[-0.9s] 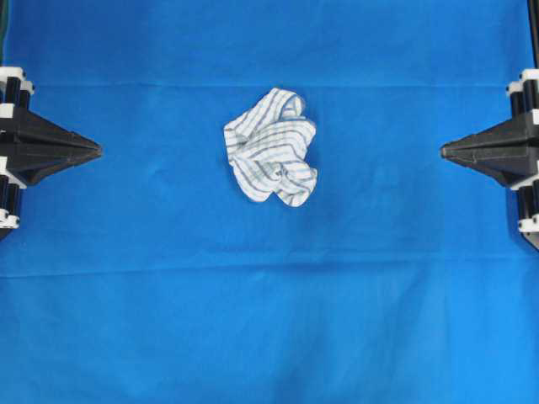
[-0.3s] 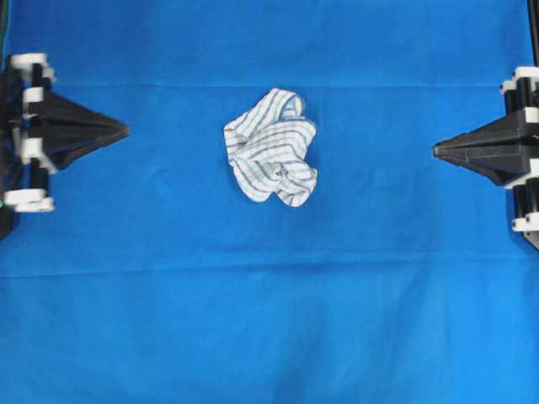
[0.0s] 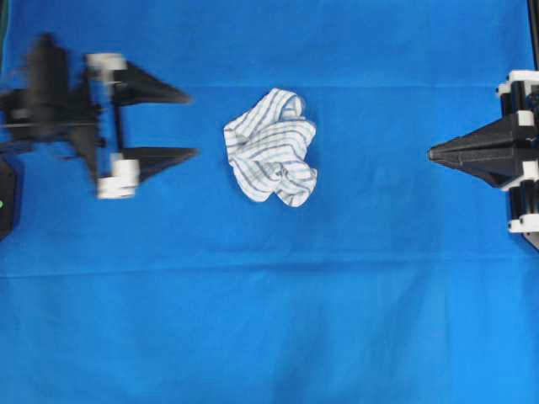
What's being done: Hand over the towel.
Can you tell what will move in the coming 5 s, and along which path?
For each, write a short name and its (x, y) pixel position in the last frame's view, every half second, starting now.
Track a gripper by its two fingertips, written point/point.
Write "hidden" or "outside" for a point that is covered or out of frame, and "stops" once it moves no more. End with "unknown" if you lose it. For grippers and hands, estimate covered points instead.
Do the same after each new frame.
white towel with blue stripes: (272, 148) (272, 148) (272, 148) (270, 146) (206, 156) (189, 161) (202, 164) (190, 165) (177, 164) (194, 167) (230, 172)
robot's left gripper: (188, 95)/(193, 157) (263, 119)/(271, 173) (264, 132)/(271, 167) (264, 132)/(265, 139) (179, 132)/(179, 140) (161, 144)/(160, 152) (189, 148)/(188, 156) (194, 149)/(193, 157) (194, 148)/(193, 157) (194, 139)/(193, 156) (153, 103)/(148, 181)
robot's right gripper: (436, 133)/(436, 113) (433, 135)/(432, 115) (428, 137)/(427, 117) (427, 137)/(427, 117) (428, 136)/(428, 116) (403, 136)/(403, 116) (280, 158)/(285, 86) (169, 156)/(180, 88) (161, 142)/(169, 102) (164, 137)/(169, 108) (239, 142)/(242, 113)

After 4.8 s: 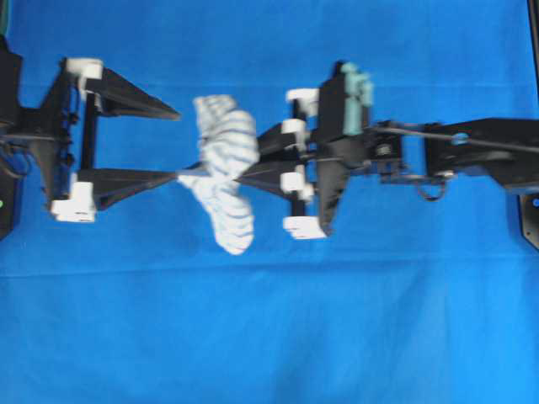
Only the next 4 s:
white towel with blue stripes: (222, 171) (246, 174) (270, 176) (289, 178) (287, 177) (281, 179) (260, 186) stops
robot's left gripper: (178, 105)/(174, 183) (110, 100)/(103, 179) (110, 101)/(104, 180) (116, 105)/(109, 182) (117, 108)/(111, 184) (117, 108)/(111, 184) (117, 110)/(111, 185) (118, 111)/(112, 186) (93, 109)/(86, 185)
robot's right gripper: (203, 140)/(207, 112) (318, 141)/(320, 112) (300, 134)/(304, 107) (264, 160)/(270, 138) (267, 168)/(272, 147) (261, 179)/(275, 130) (279, 155)/(288, 93) (306, 154)/(310, 84) (365, 153)/(368, 80)

